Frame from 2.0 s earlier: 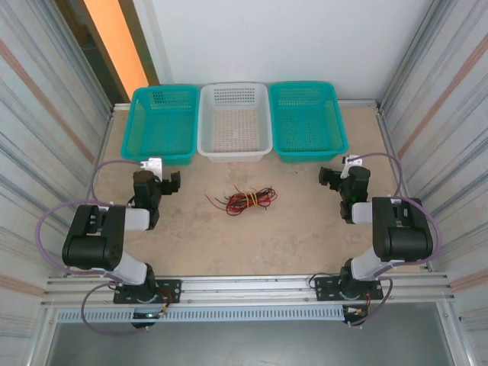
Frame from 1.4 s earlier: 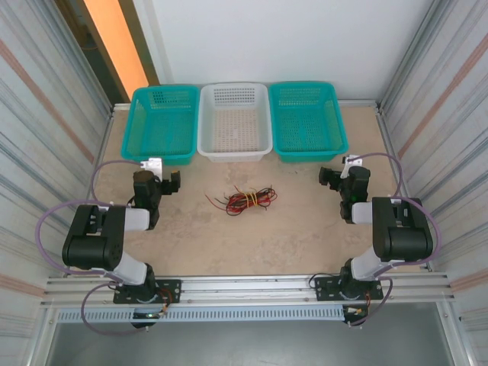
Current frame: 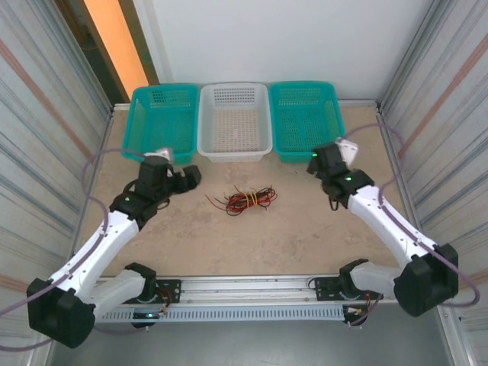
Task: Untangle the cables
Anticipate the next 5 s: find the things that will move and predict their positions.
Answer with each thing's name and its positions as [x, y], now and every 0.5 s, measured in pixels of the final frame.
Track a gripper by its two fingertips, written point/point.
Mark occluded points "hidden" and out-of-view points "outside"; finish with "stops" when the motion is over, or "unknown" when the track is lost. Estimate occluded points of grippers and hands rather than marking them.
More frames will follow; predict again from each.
yellow cable: [249, 197] [249, 197] [249, 197] [249, 197] [244, 193] [238, 187] [242, 187] [240, 185] [247, 172] [249, 163] [244, 161]
yellow cable: [247, 199] [247, 199] [247, 199] [247, 199] [242, 195] [236, 184] [239, 184] [237, 183] [244, 170] [247, 160] [242, 156]
red cable: [244, 201] [244, 201] [244, 201] [244, 201] [240, 200] [238, 186] [240, 186] [238, 183] [244, 170] [247, 160] [243, 155]
red cable: [251, 200] [251, 200] [251, 200] [251, 200] [242, 195] [235, 181] [237, 181] [234, 180] [241, 168] [245, 158] [241, 153]
black cable: [246, 201] [246, 201] [246, 201] [246, 201] [241, 197] [236, 185] [239, 184] [237, 182] [244, 169] [247, 159] [243, 153]
robot's left gripper: [174, 177]/[196, 172] [190, 199]/[211, 197] [188, 201]/[209, 197] [189, 202]/[212, 198] [203, 200]/[221, 188] [202, 189]/[220, 183] [198, 191]/[211, 173] [199, 192]/[210, 175] [197, 168]/[211, 166] [235, 172]/[257, 188] [244, 158]/[262, 171]
robot's right gripper: [321, 162]/[349, 172] [247, 190]/[259, 187] [248, 189]/[253, 188] [253, 186]/[253, 186] [251, 168]/[251, 168] [245, 156]/[245, 156] [241, 152]/[241, 152] [239, 154]/[240, 154] [246, 133]/[246, 133] [255, 121]/[255, 121] [256, 119]/[256, 119]

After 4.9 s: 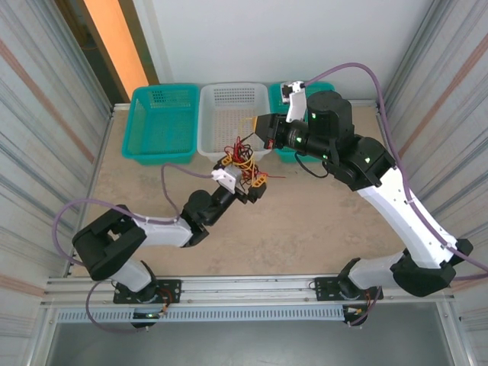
yellow cable: [245, 164] [242, 154] [237, 152] [231, 150] [248, 170] [257, 175] [241, 152] [227, 143] [228, 140] [248, 136] [265, 103]
yellow cable: [242, 159] [240, 149] [234, 146] [227, 144] [250, 165] [256, 176] [226, 156] [203, 139] [209, 140] [236, 155] [265, 180]
red cable: [245, 159] [239, 145] [234, 143] [228, 141] [252, 164] [258, 174] [228, 151] [203, 134] [208, 136] [237, 153] [268, 177]
red cable: [242, 156] [238, 143] [232, 141] [226, 138] [252, 161] [258, 171] [226, 148] [201, 132] [207, 133] [236, 150] [268, 175]
black cable: [244, 156] [240, 144] [234, 142] [228, 141] [253, 162] [260, 171] [229, 151] [204, 134] [210, 136] [238, 153] [271, 179]
robot's left gripper: [240, 157]/[264, 174] [244, 157]/[247, 159] [218, 148]/[221, 149] [218, 151]/[221, 152] [250, 185]/[252, 188] [255, 195]/[257, 198] [236, 177]/[238, 180] [210, 155]/[213, 157] [206, 154]/[209, 155] [233, 172]/[235, 173] [257, 193]/[258, 195]
robot's right gripper: [255, 120]/[255, 120] [272, 115]/[272, 115] [284, 141]/[284, 141] [245, 149]/[245, 149] [238, 124]/[238, 124] [270, 98]/[270, 98] [304, 120]/[304, 120] [304, 133]/[304, 133] [279, 136]/[279, 136] [284, 97]/[284, 97] [310, 46]/[310, 46]

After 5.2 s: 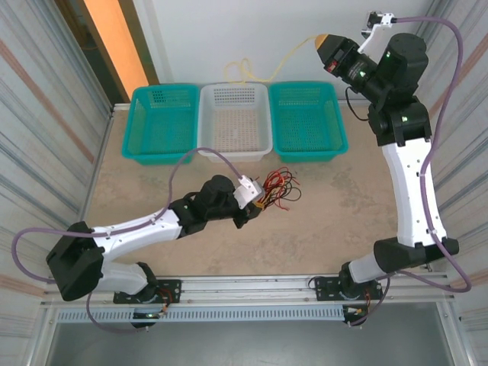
yellow cable: [262, 70] [294, 121] [318, 144] [305, 163] [251, 185] [251, 180] [251, 173] [246, 163] [233, 145] [219, 128] [200, 127]
yellow cable: [271, 191] [248, 176] [244, 187] [250, 198] stops
red cable: [276, 186] [252, 168] [248, 181] [249, 197] [249, 201] stops
red cable: [276, 185] [252, 167] [247, 180] [248, 194] stops
black cable: [280, 190] [256, 171] [250, 184] [251, 202] stops
robot's left gripper: [261, 204]/[263, 206] [243, 188]/[245, 191] [234, 201]/[236, 203] [210, 172]/[232, 189] [229, 162]/[243, 178] [237, 178]/[246, 186] [234, 172]/[241, 169] [232, 173]/[240, 167] [233, 170]/[237, 166] [221, 153]/[221, 153] [182, 114]/[183, 114]
robot's right gripper: [320, 39]/[320, 39] [332, 82]/[332, 82] [365, 99]/[365, 99] [343, 126]/[343, 126] [285, 140]/[285, 140] [273, 124]/[273, 124] [266, 122]/[267, 122] [266, 121]/[266, 121] [259, 123]/[259, 123] [256, 126]/[267, 126] [269, 136]/[285, 136]

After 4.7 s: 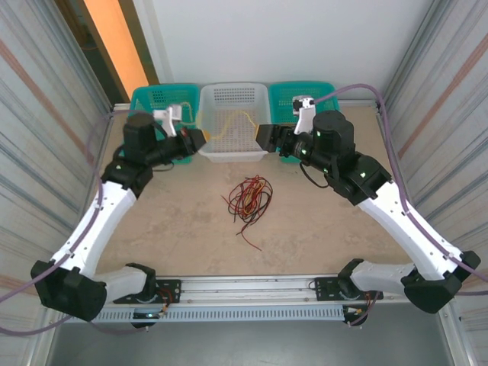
yellow cable: [216, 124] [192, 129] [174, 135] [176, 138] stops
robot's left gripper: [208, 136]/[208, 136] [182, 110]/[182, 109] [161, 113]/[166, 108] [171, 123]/[178, 119] [192, 141]/[201, 139] [186, 158]/[195, 156] [210, 189]/[213, 189] [229, 195]/[236, 195] [228, 194]/[238, 194] [233, 197]/[246, 199] [229, 201]/[242, 201]
robot's right gripper: [258, 128]/[275, 127] [270, 140]/[286, 139] [278, 144]/[293, 144] [274, 145]/[288, 145] [272, 149]/[285, 150] [261, 179]/[273, 181] [255, 196]/[260, 197] [263, 186]/[267, 187] [261, 184]/[261, 184] [250, 179]/[250, 179] [261, 162]/[261, 162]

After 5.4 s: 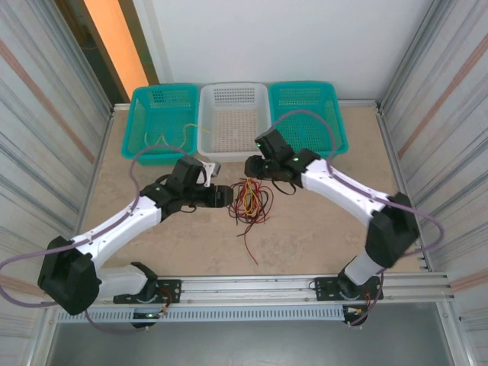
yellow cable: [249, 198] [249, 199] [247, 196] [243, 190] [244, 183] [246, 180] [250, 177] [264, 171] [287, 164] [266, 177] [263, 175]
red cable: [249, 198] [249, 198] [248, 198] [247, 196] [247, 194] [249, 193] [250, 191] [250, 190] [257, 199] [255, 207] [256, 206]
robot's left gripper: [221, 196]/[234, 197] [215, 194]/[227, 194] [215, 194]/[228, 194] [227, 188]/[239, 187] [231, 194]/[238, 192] [236, 194]/[240, 194] [242, 196]/[244, 196] [207, 189]/[207, 189] [202, 204]/[202, 204] [210, 190]/[222, 188] [233, 175]/[242, 174]
robot's right gripper: [250, 168]/[262, 169] [244, 178]/[251, 178] [249, 176]/[249, 176] [244, 165]/[244, 165] [247, 158]/[247, 158] [256, 153]/[256, 153] [254, 153]/[254, 153] [274, 149]/[274, 149] [299, 146]/[300, 146] [271, 158]/[271, 158] [253, 161]/[253, 161]

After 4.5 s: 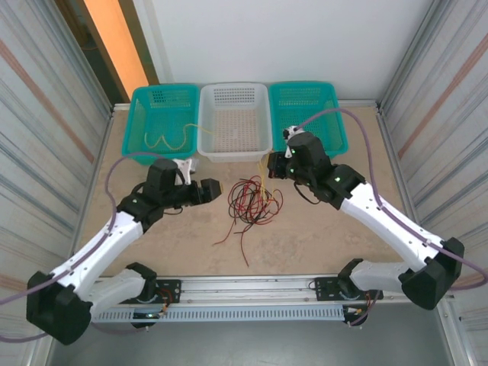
yellow cable: [266, 177] [263, 175] [259, 172] [255, 170] [244, 178] [235, 189] [235, 196] [233, 189] [224, 168] [211, 155] [200, 156]
red cable: [255, 207] [256, 206] [257, 206] [258, 206] [253, 205] [248, 206] [246, 213] [246, 212] [242, 217] [242, 228] [243, 235]
robot's left gripper: [210, 191]/[222, 189] [233, 174]/[242, 174] [243, 171]/[244, 171] [218, 172]/[219, 172] [206, 190]/[210, 187] [183, 155]/[196, 153] [234, 170]/[242, 173] [235, 169]/[236, 169] [218, 147]/[218, 148] [203, 141]/[203, 141] [186, 171]/[186, 171]
robot's right gripper: [271, 158]/[271, 158] [253, 161]/[253, 161] [248, 160]/[248, 160] [291, 164]/[291, 164] [284, 160]/[284, 160] [253, 156]/[253, 156] [246, 156]/[246, 156] [244, 154]/[244, 154] [234, 167]/[253, 160] [241, 175]/[241, 175] [285, 148]/[286, 148]

